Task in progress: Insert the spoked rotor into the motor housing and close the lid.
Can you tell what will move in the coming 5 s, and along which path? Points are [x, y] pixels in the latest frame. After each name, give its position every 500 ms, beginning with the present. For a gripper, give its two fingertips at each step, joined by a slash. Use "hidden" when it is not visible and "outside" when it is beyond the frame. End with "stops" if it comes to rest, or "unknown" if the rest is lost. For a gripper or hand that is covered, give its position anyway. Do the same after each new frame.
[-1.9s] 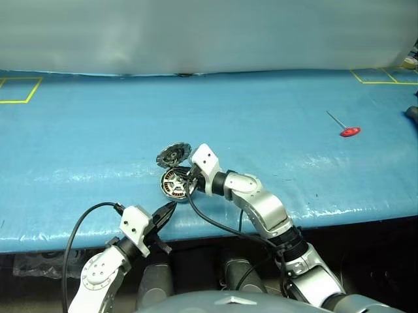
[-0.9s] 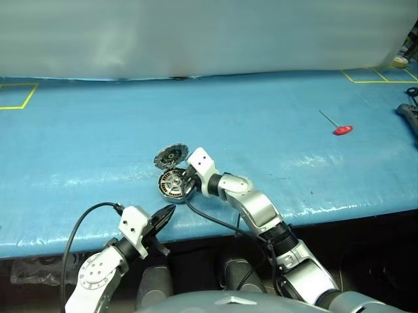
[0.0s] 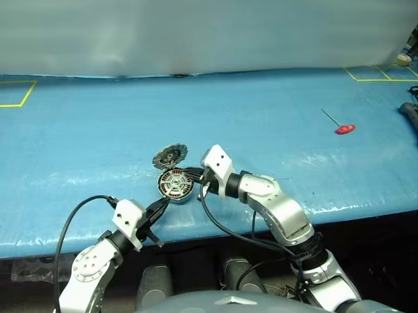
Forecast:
round metal lid: [170, 156] [172, 156] [175, 156] [176, 156] [176, 156] [179, 165] [182, 175] [183, 180] stops
left gripper: [168, 198]/[170, 199] [139, 171]/[141, 172] [147, 142]/[149, 144] [163, 138]/[165, 140] [179, 140]/[180, 142] [184, 154]/[186, 156] [188, 172]/[189, 174] [190, 181]/[190, 184] [184, 190]/[184, 192] [168, 186]/[170, 188] [159, 195]/[161, 196]
right gripper: [182, 171]/[184, 169] [195, 183]/[196, 181] [201, 187]/[202, 185] [203, 189]/[205, 186] [204, 190]/[206, 187] [204, 188]/[206, 185] [206, 188]/[208, 186] [209, 187]/[211, 185] [216, 168]/[220, 166] [185, 168]/[206, 149] [173, 179]/[191, 159]

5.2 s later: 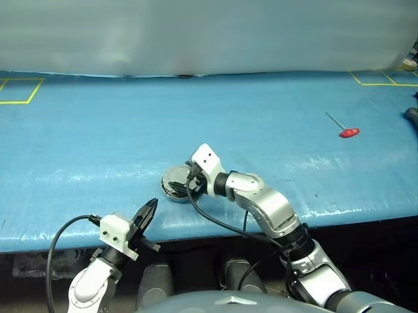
round metal lid: [180, 181] [178, 182] [174, 183] stops
right gripper: [168, 183]/[185, 162] [169, 186]/[184, 166] [164, 187]/[179, 169] [162, 187]/[177, 169] [161, 187]/[176, 169] stops

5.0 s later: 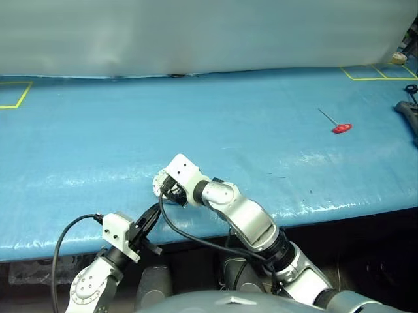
round metal lid: [170, 183] [170, 183] [169, 183] [170, 183] [170, 183] [171, 183] [177, 183] stops
left gripper: [160, 203]/[162, 204] [161, 203]/[163, 204] [158, 201]/[159, 203] [145, 192]/[147, 193] [153, 165]/[155, 166] [159, 174]/[160, 176] [165, 177]/[165, 179] [166, 178]/[167, 180] [167, 179]/[167, 182] stops
right gripper: [160, 188]/[173, 170] [159, 187]/[174, 169] [158, 187]/[173, 168] [159, 186]/[173, 168] [159, 187]/[173, 168] [159, 187]/[174, 168] [170, 195]/[188, 175] [192, 192]/[211, 184] [199, 184]/[213, 186] [196, 181]/[203, 188] [185, 178]/[196, 191]

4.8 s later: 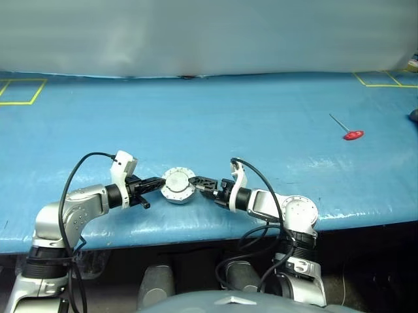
round motor housing: [178, 186] [177, 185] [174, 186] [174, 188] [174, 190] [174, 191] [174, 193] [172, 194] [172, 193] stops
round metal lid: [178, 184] [176, 183] [172, 185] [172, 187] [173, 188] [174, 189] [173, 191] [172, 192] [171, 191] stops
right gripper: [189, 180]/[200, 190] [178, 174]/[191, 191] [176, 174]/[187, 190] [176, 180]/[187, 193] [177, 187]/[186, 196] [176, 190]/[186, 200] [174, 190]/[185, 204] [173, 191]/[184, 206] [175, 189]/[184, 203] [178, 186]/[185, 197] [179, 188]/[184, 197]

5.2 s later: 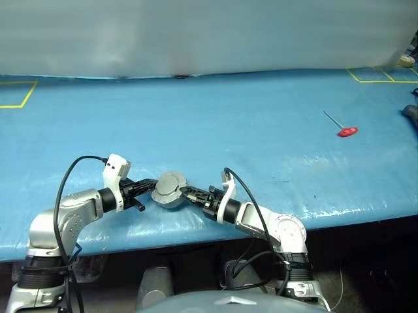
round motor housing: [170, 191] [168, 192] [169, 190] [179, 162] [174, 164] [169, 166] [167, 169] [164, 170] [159, 173] [151, 179] [144, 178]
round metal lid: [168, 188] [167, 188] [168, 186] [179, 160] [174, 162] [169, 163] [167, 165] [164, 167] [158, 171] [151, 177] [144, 176]
left gripper: [158, 181]/[158, 183] [158, 179]/[157, 182] [141, 148]/[141, 151] [144, 170]/[145, 173] [145, 168]/[149, 176] [145, 166]/[154, 179] [148, 166]/[158, 183] [155, 174]/[165, 189] [155, 170]/[162, 187] [152, 166]/[155, 184] [145, 167]/[148, 183]
right gripper: [179, 189]/[184, 197] [178, 193]/[184, 201] [180, 190]/[185, 197] [189, 166]/[192, 173] [185, 168]/[189, 176] [180, 170]/[185, 179] [177, 173]/[182, 182] [174, 175]/[180, 184] [170, 179]/[176, 187] [167, 186]/[173, 193] [174, 185]/[179, 190]

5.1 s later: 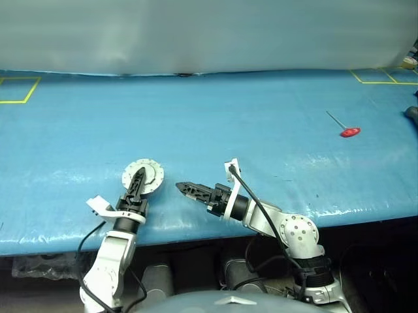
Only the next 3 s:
round motor housing: [143, 177] [141, 155] [144, 135] [137, 134] [128, 139] [129, 141] [133, 139]
round metal lid: [142, 176] [141, 153] [144, 132] [136, 132] [127, 137] [128, 138] [133, 136]
left gripper: [144, 167]/[147, 183] [142, 144]/[144, 159] [146, 125]/[147, 138] [138, 124]/[139, 137] [124, 138]/[126, 148] [112, 168]/[124, 171] [106, 186]/[135, 188]
right gripper: [176, 185]/[180, 190] [184, 187]/[195, 184] [192, 185]/[213, 173] [192, 186]/[214, 171] [188, 186]/[210, 171] [193, 182]/[215, 168] [201, 177]/[223, 164]

